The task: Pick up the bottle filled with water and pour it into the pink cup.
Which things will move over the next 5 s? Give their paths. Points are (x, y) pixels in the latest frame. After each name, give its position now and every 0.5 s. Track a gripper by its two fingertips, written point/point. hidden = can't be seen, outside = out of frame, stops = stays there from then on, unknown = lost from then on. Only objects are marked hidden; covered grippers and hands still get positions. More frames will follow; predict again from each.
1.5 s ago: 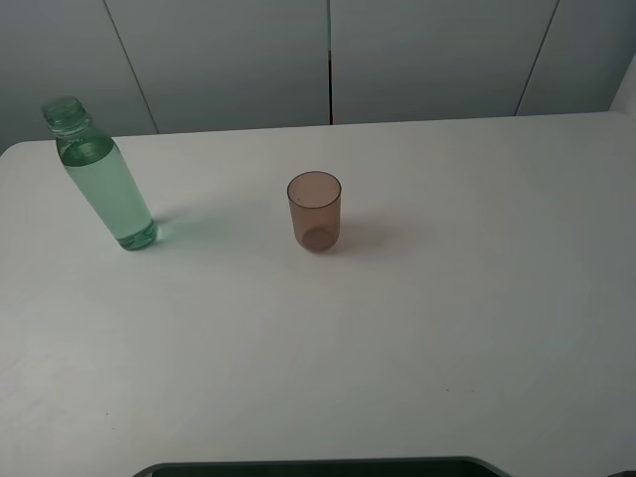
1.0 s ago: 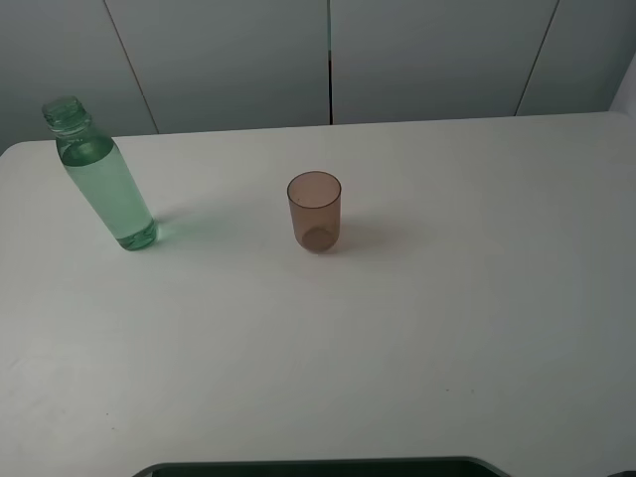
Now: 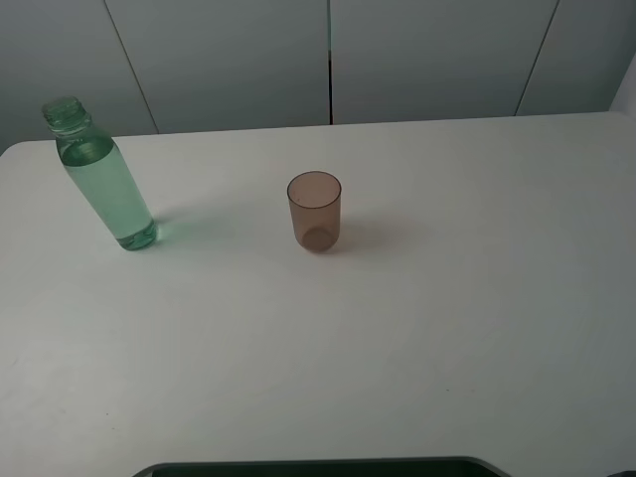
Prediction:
black robot gripper: outside outside outside outside outside (28, 156)/(0, 159) (60, 175)/(10, 172) (89, 182)/(25, 175) (108, 170)/(46, 164) (127, 158)/(67, 153) (145, 160)/(83, 154)

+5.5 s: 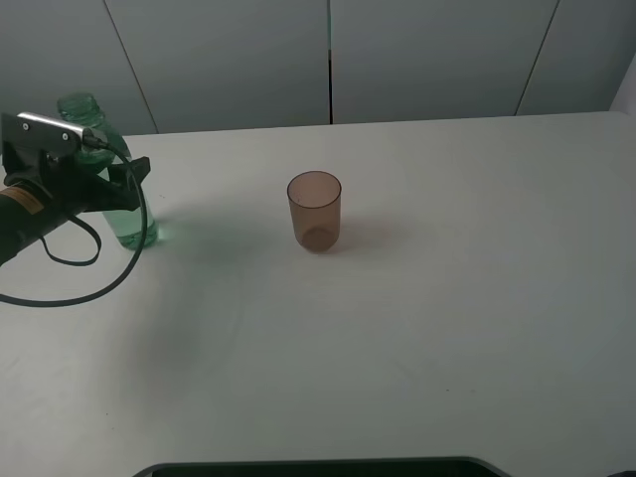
green transparent bottle: (110, 173) (114, 173) (118, 174) (136, 170) (181, 117) (215, 112) (249, 107) (245, 123) stops
black robot gripper: (147, 160)/(86, 154) (151, 160)/(92, 155) (155, 161)/(97, 155) (171, 157)/(116, 151) (219, 114)/(167, 100) (252, 120)/(204, 98) (286, 126)/(240, 95) (278, 148)/(245, 101) (273, 153)/(247, 102) (270, 156)/(249, 102) (269, 156)/(253, 103)

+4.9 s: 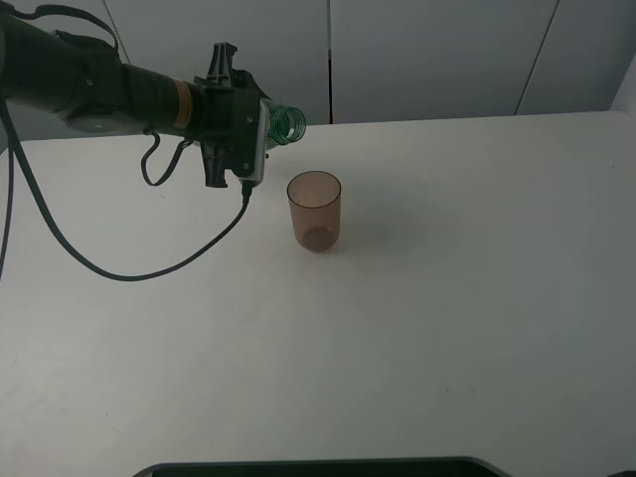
black robot gripper: (269, 156)/(252, 102) (267, 157)/(255, 103) (265, 159)/(257, 105) (262, 160)/(259, 106) (260, 161)/(259, 107) (257, 162)/(259, 107) stops

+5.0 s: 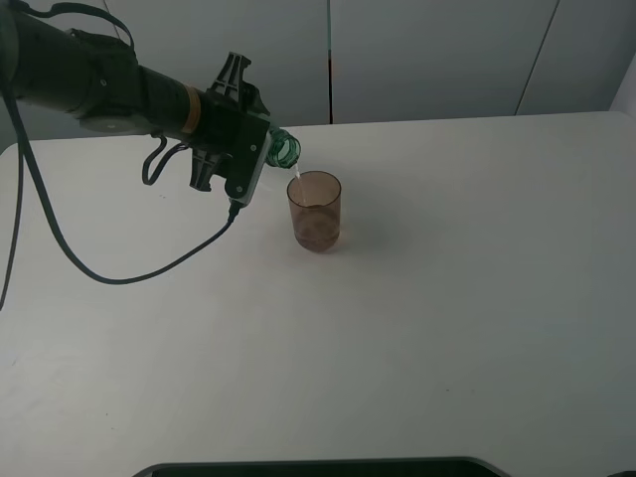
green transparent bottle: (237, 128) (236, 127) (236, 127) (237, 125) (242, 114) (253, 89) (194, 5) (93, 40) (28, 78) (82, 108) (116, 107)
black robot gripper: (253, 163)/(259, 108) (251, 163)/(259, 108) (251, 163)/(259, 108) (253, 160)/(261, 106) (264, 147)/(264, 91) (285, 115)/(261, 61) (238, 0)/(176, 0) (128, 10)/(64, 12) (48, 33)/(0, 40) (115, 86)/(57, 89) (147, 89)/(89, 91)

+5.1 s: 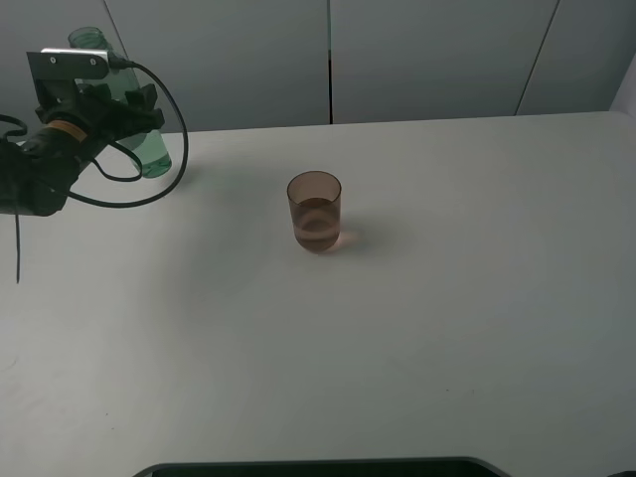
green transparent bottle: (122, 104) (142, 119) stops
black robot gripper: (153, 86)/(95, 89) (170, 101)/(116, 103) (171, 95)/(112, 96) (172, 89)/(107, 89) outside outside outside outside outside outside outside

